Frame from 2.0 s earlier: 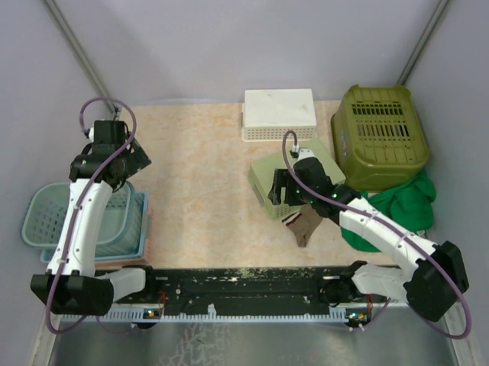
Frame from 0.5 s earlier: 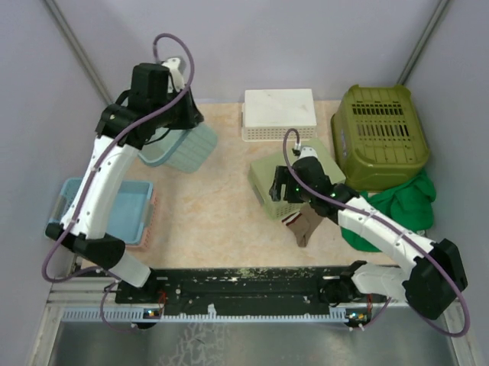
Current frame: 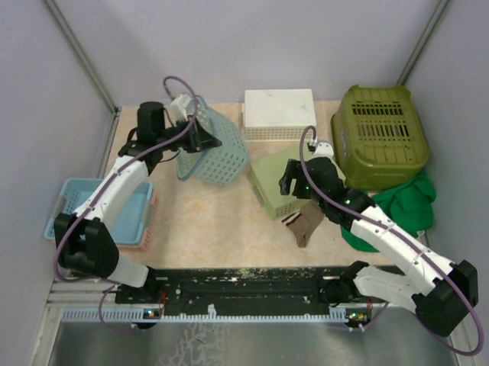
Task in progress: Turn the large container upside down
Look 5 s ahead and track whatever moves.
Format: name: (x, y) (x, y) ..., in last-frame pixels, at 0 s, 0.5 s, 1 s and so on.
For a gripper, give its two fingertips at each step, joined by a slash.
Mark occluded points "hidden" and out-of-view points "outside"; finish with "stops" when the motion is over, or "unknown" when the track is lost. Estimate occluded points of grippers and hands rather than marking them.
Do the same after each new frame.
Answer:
teal perforated basket: (212, 143) (205, 155) (205, 155) (205, 155) (209, 148) (216, 158) (202, 156) (189, 153) (190, 150) (192, 148) (194, 148)
robot's left gripper: (218, 142)/(220, 142) (191, 156)/(205, 151) (169, 157)/(189, 150) (186, 158)/(199, 153) (192, 156)/(196, 155) (202, 147)/(204, 146) (180, 151)/(180, 149) (167, 149)/(168, 148) (168, 145)/(168, 144) (159, 148)/(181, 141) (155, 127)/(180, 127)

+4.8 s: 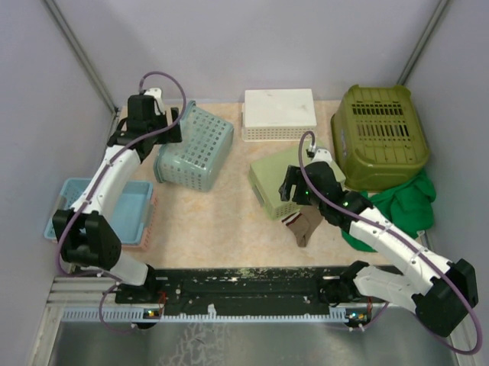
teal perforated basket: (194, 148) (194, 148) (195, 147) (191, 146) (189, 145) (184, 152) (184, 152) (182, 141) (165, 119) (161, 117) (161, 116)
robot's left gripper: (154, 134)/(179, 133) (166, 123)/(189, 123) (176, 125)/(185, 125) (167, 123)/(174, 121) (160, 139)/(164, 133) (148, 130)/(164, 116) (182, 138)/(206, 139) (179, 172)/(200, 170) (135, 145)/(156, 133) (162, 146)/(183, 140) (144, 143)/(166, 133)

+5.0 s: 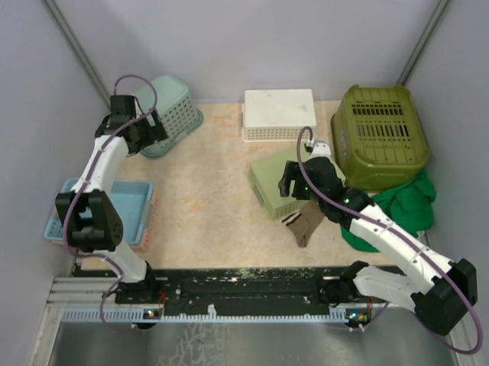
blue shallow basket: (99, 212) (99, 212) (99, 212) (100, 211) (103, 199) (116, 174) (188, 160) (221, 156) (226, 170) (222, 176) (214, 174)
pink shallow basket: (103, 216) (103, 216) (103, 216) (110, 215) (124, 205) stops
robot's left gripper: (144, 146)/(166, 136) (128, 186)/(151, 170) (119, 194)/(133, 177) (139, 191)/(139, 191) (132, 182)/(132, 182) (136, 160)/(136, 160) (211, 157)/(211, 157) (218, 162)/(218, 162) (220, 169)/(220, 169) (214, 176)/(214, 176) (190, 182)/(192, 174)
robot's right gripper: (280, 183)/(301, 183) (273, 186)/(294, 185) (276, 186)/(297, 186) (279, 190)/(299, 190) (275, 191)/(295, 191) (275, 190)/(295, 190) (289, 183)/(311, 183) (313, 165)/(338, 168) (309, 166)/(334, 169) (307, 167)/(331, 169) (303, 168)/(328, 169)

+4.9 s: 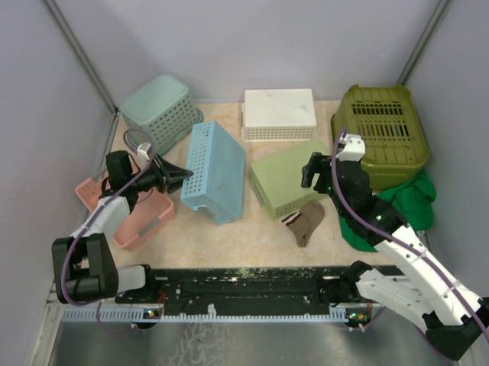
blue shallow basket: (214, 172) (213, 184) (212, 187) (212, 187) (212, 187) (213, 187) (214, 187) (214, 187) (214, 187) (217, 187) (219, 187)
pink shallow basket: (125, 203) (125, 203) (125, 203) (119, 205) (139, 178) (170, 183) (167, 183) (156, 182) (149, 184) (161, 182) (159, 184)
robot's left gripper: (191, 180)/(193, 173) (174, 188)/(185, 176) (140, 191)/(160, 177) (154, 193)/(156, 191) (150, 174)/(150, 174) (170, 179)/(170, 179) (165, 180)/(165, 180) (139, 187)/(148, 179) (114, 192)/(126, 182) (96, 197)/(116, 181) (127, 173)/(150, 161)
robot's right gripper: (304, 167)/(329, 169) (301, 168)/(326, 170) (295, 168)/(318, 169) (295, 168)/(319, 169) (292, 169)/(315, 170) (291, 169)/(315, 169) (291, 169)/(314, 169) (290, 169)/(313, 169) (288, 169)/(311, 170) (288, 170)/(311, 170) (284, 169)/(307, 169)

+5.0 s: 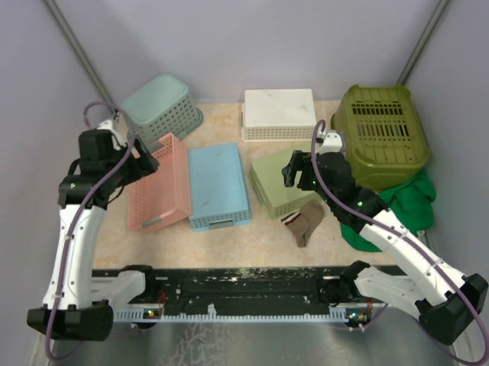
teal perforated basket: (160, 116) (160, 116) (160, 116) (160, 116) (160, 116) (156, 115) (133, 111) stops
blue shallow basket: (219, 187) (219, 187) (217, 187) (216, 187) (216, 184) (211, 160) (197, 141) (207, 133) (217, 132) stops
pink shallow basket: (159, 184) (158, 184) (151, 163) (126, 145) (123, 146) (121, 147) (121, 148) (129, 150) (156, 154) (194, 169) (213, 176)
white shallow basket: (279, 115) (279, 115) (279, 115) (279, 115) (279, 115) (279, 115) (279, 115) (286, 111) (293, 112) stops
light green shallow basket: (296, 178) (296, 178) (296, 178) (296, 178) (296, 178) (296, 178) (296, 178) (297, 179) (302, 186) stops
brown sock: (304, 223) (304, 223) (304, 223) (304, 223) (304, 223) (304, 223) (304, 223) (304, 223) (308, 231) stops
robot's left gripper: (134, 173)/(157, 163) (170, 184)/(184, 179) (167, 162)/(167, 162) (143, 143)/(143, 143) (145, 145)/(145, 145) (144, 148)/(144, 148) (143, 150)/(143, 150) (149, 154)/(149, 154) (169, 156)/(169, 156) (204, 173)/(204, 173) (209, 180)/(209, 180)
robot's right gripper: (284, 169)/(306, 169) (272, 179)/(293, 178) (242, 203)/(261, 199) (225, 220)/(242, 213) (213, 227)/(228, 219) (191, 193)/(206, 191) (182, 183)/(196, 182) (200, 173)/(215, 173) (229, 168)/(247, 168) (277, 168)/(299, 169) (308, 164)/(331, 169)

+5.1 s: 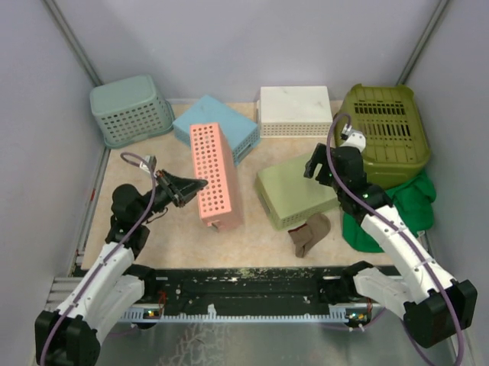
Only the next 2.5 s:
pink shallow basket: (216, 177) (209, 185) (205, 192) (206, 194) (204, 198) (204, 198)
robot's left gripper: (206, 181)/(206, 181) (200, 192)/(200, 192) (190, 201)/(190, 201) (191, 215)/(190, 206) (169, 224)/(174, 200) (151, 182)/(174, 169)
robot's right gripper: (308, 164)/(331, 170) (304, 166)/(326, 173) (302, 175)/(323, 181) (299, 177)/(320, 183) (301, 177)/(324, 183) (320, 157)/(347, 165)

